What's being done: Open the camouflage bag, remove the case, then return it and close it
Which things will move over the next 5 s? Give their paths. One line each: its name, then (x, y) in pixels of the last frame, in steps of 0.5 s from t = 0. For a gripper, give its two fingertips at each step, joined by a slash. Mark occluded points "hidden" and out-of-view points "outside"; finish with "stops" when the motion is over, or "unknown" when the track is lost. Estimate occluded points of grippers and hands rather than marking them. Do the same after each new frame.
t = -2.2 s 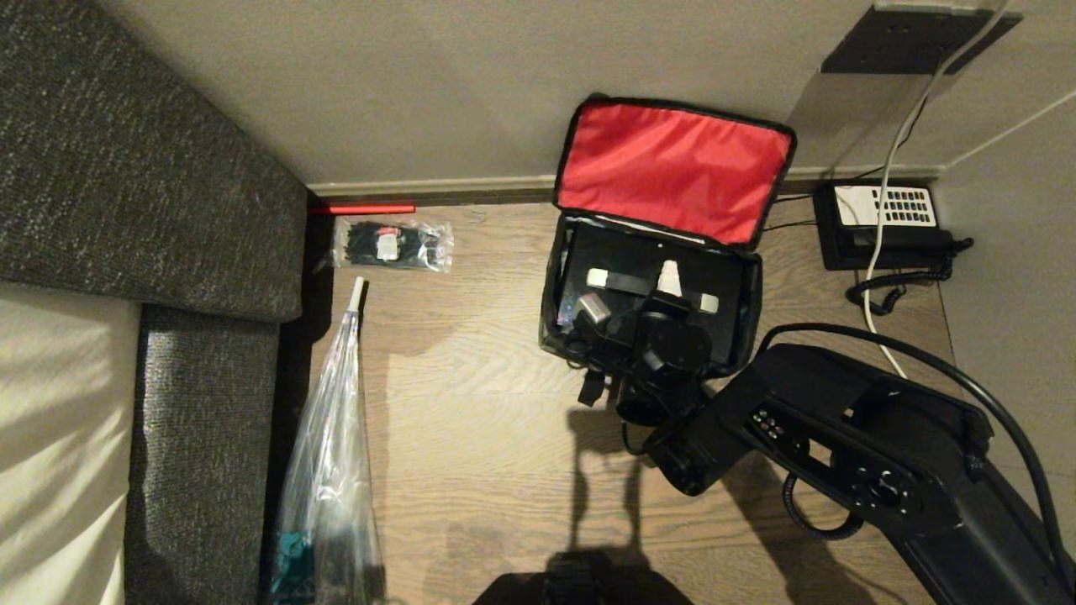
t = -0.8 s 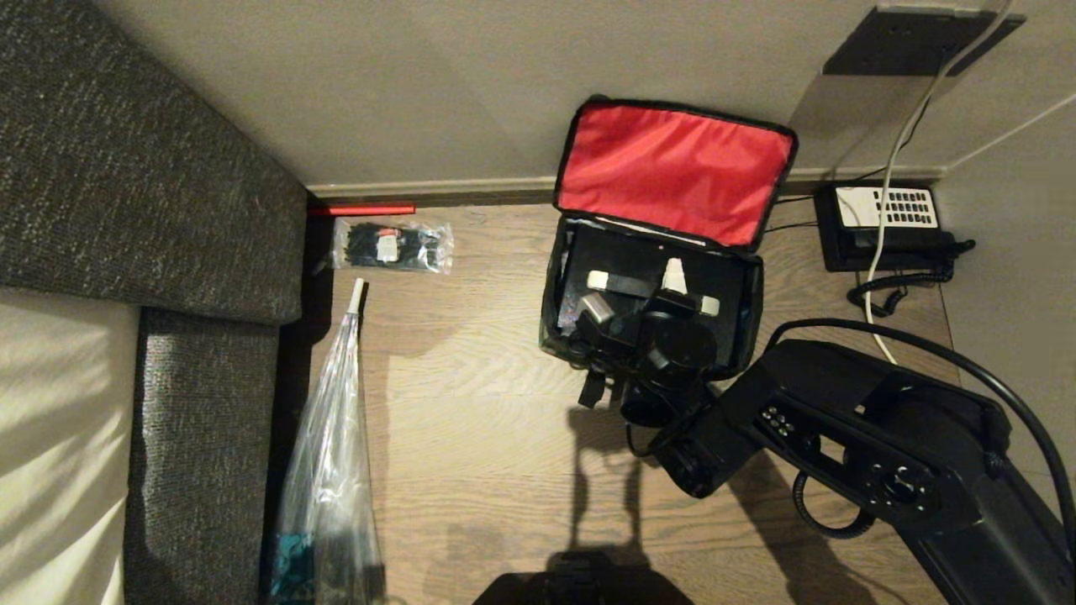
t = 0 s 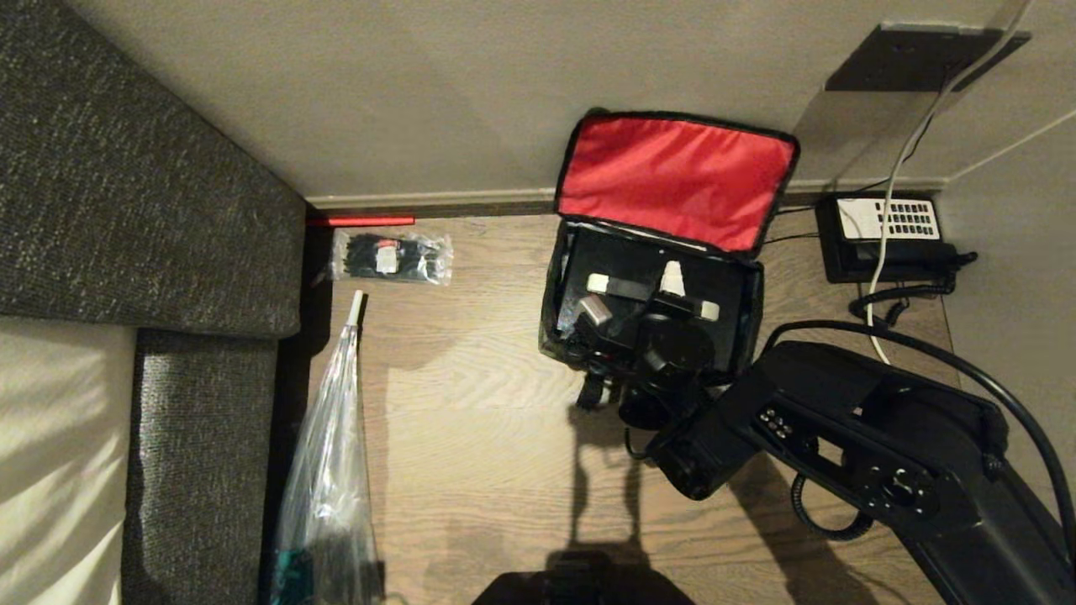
camouflage bag with red lining: (664, 249) (666, 247) (666, 249) (667, 250) (670, 257) (671, 260) (671, 262) (671, 263) (671, 264) (667, 276) (664, 287)
black case with strap handle: (652, 297) (652, 296) (652, 297) (654, 296) (655, 306) (657, 311) (657, 312) (657, 313) (657, 314) (654, 323) (651, 333)
robot's right gripper: (658, 331)/(677, 297) (658, 330)/(677, 296) (658, 328)/(676, 295) (659, 331)/(676, 297) (663, 346)/(678, 311) (664, 351)/(678, 316) (664, 352)/(678, 316) (663, 353)/(677, 318) stops

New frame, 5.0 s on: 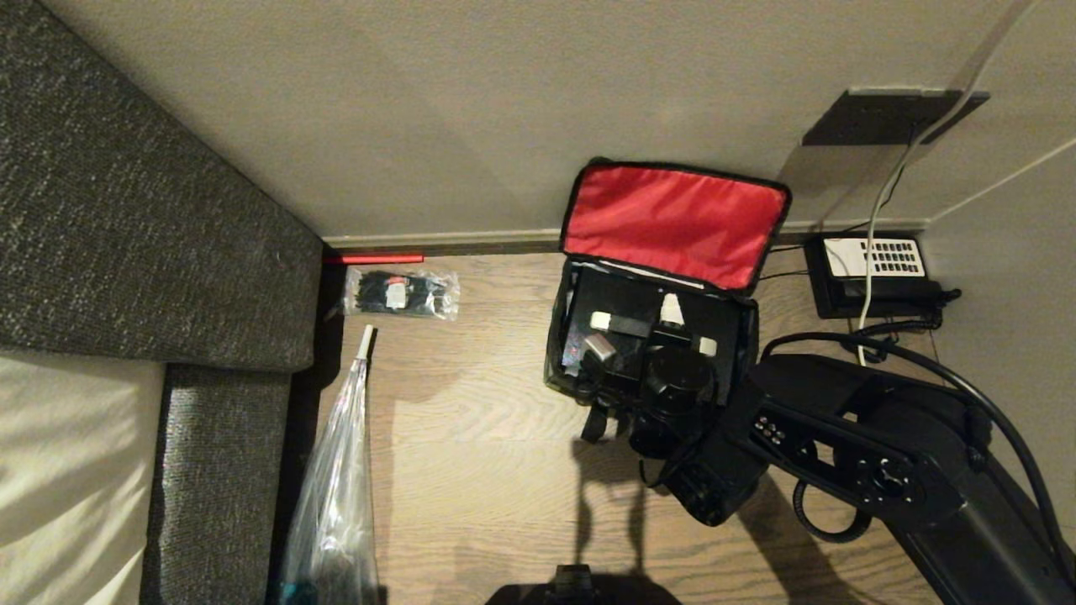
camouflage bag with red lining: (664, 287) (661, 265) (658, 243) (658, 246) (659, 253) (660, 249) (663, 239) (666, 230) (667, 227) stops
black case with strap handle: (651, 333) (648, 312) (646, 292) (646, 295) (647, 302) (648, 299) (650, 290) (652, 282) (654, 281) (655, 277) (660, 271)
robot's right gripper: (662, 361)/(676, 321) (661, 361)/(677, 320) (661, 361)/(677, 319) (661, 360)/(677, 319) (660, 359)/(677, 318) (660, 358)/(677, 317) (660, 358)/(677, 317) (661, 353)/(678, 312) (664, 344)/(679, 301) (671, 307)/(690, 265) (677, 297)/(698, 258)

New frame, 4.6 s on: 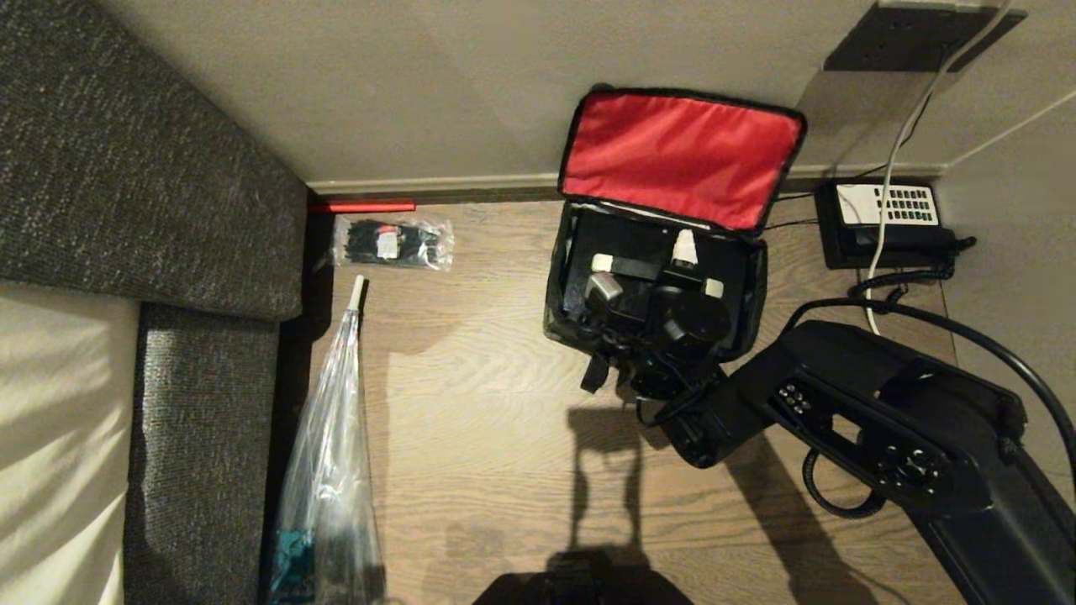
black case with strap handle: (656, 276) (660, 269) (664, 259) (667, 255) (668, 254) (669, 254) (669, 259) (668, 265) (668, 271) (668, 263) (670, 253)
robot's right gripper: (674, 301)/(694, 259) (677, 298)/(698, 259) (679, 283)/(703, 246) (679, 275)/(705, 240) (684, 271)/(696, 255) (690, 267)/(692, 265) (678, 284)/(680, 281) (676, 281)/(678, 279) (659, 284)/(672, 268) (664, 285)/(679, 257) (671, 265)/(691, 231)

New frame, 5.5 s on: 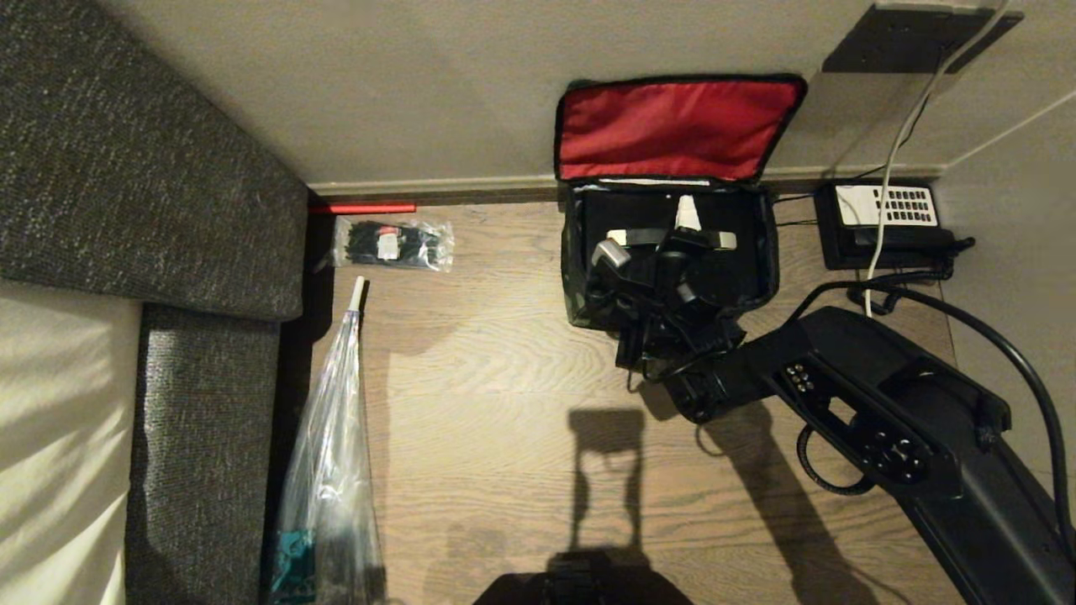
robot's right gripper: (670, 258)/(692, 222) (663, 256)/(686, 219) (656, 251)/(681, 215) (657, 252)/(682, 217) (663, 256)/(687, 222) (674, 255)/(688, 236) (679, 251)/(681, 248) (678, 256)/(681, 252) (670, 268)/(673, 265) (667, 265)/(670, 261) (668, 258)/(671, 254)

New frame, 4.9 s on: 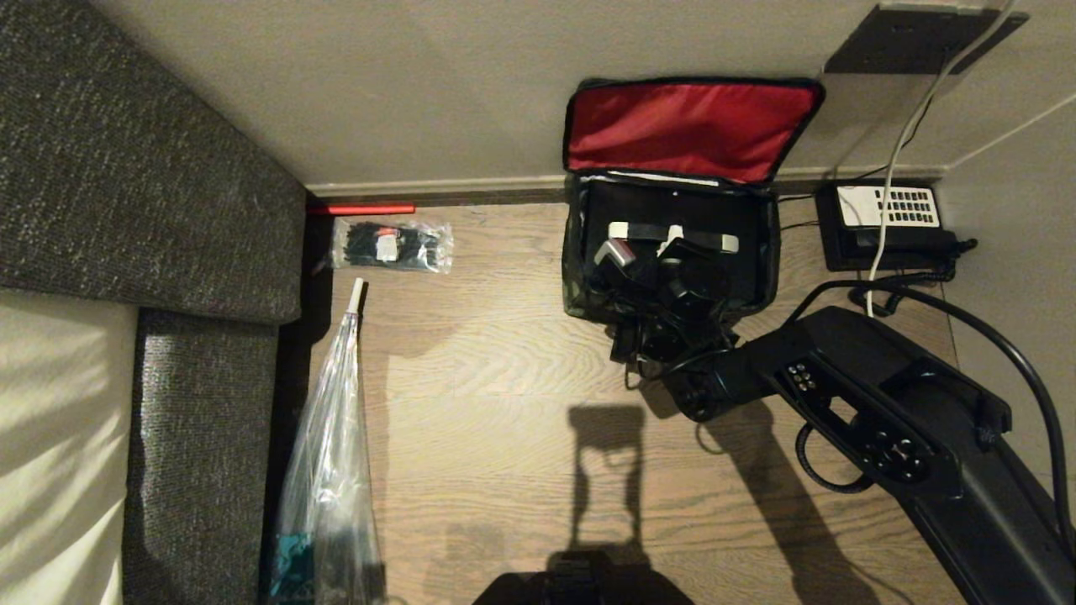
black case with strap handle: (672, 240) (672, 239) (670, 241) (669, 242) (669, 242) (669, 242) (669, 241) (669, 241) (669, 243) (671, 248) (664, 264)
robot's right gripper: (667, 260)/(670, 256) (669, 255)/(672, 252) (669, 255)/(672, 252) (669, 256)/(672, 253) (668, 259)/(674, 251) (663, 265)/(682, 242) (668, 243)/(692, 215) (670, 249)/(691, 224) (678, 248)/(683, 243) (674, 258)/(679, 254) (666, 245)/(671, 240)

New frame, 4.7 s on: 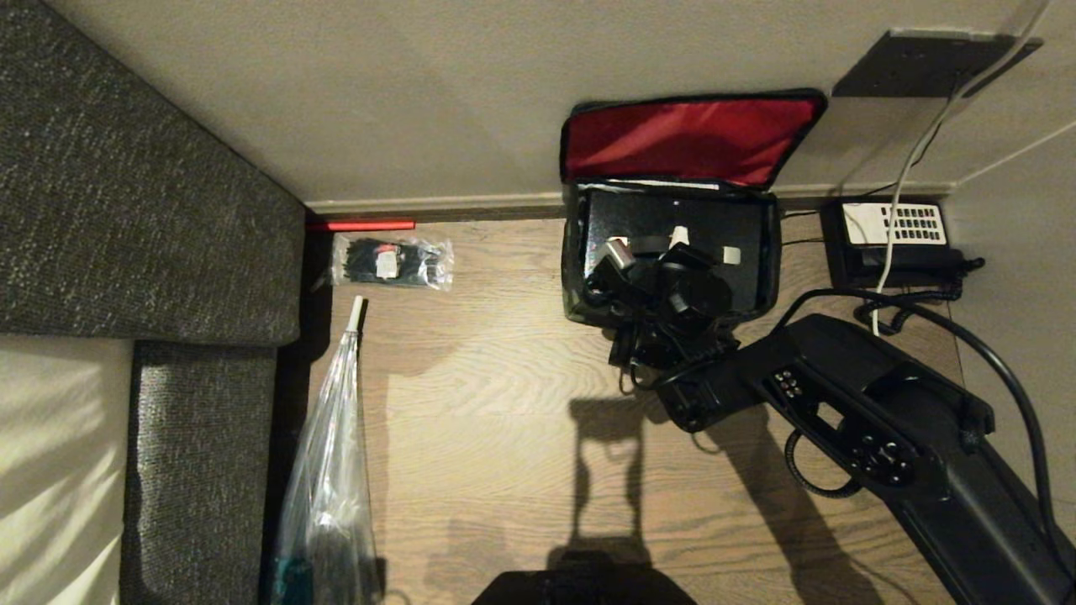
black case with strap handle: (672, 250) (661, 268) (662, 253) (667, 250) (659, 249) (656, 251) stops
robot's right gripper: (670, 255)/(675, 250) (666, 232)/(671, 227) (678, 222)/(684, 216) (678, 214)/(683, 208) (684, 201)/(689, 194) (696, 180)/(697, 178) (692, 207)/(693, 205) (683, 266)/(698, 243) (667, 286)/(695, 244) (678, 245)/(715, 209) (692, 247)/(724, 216)

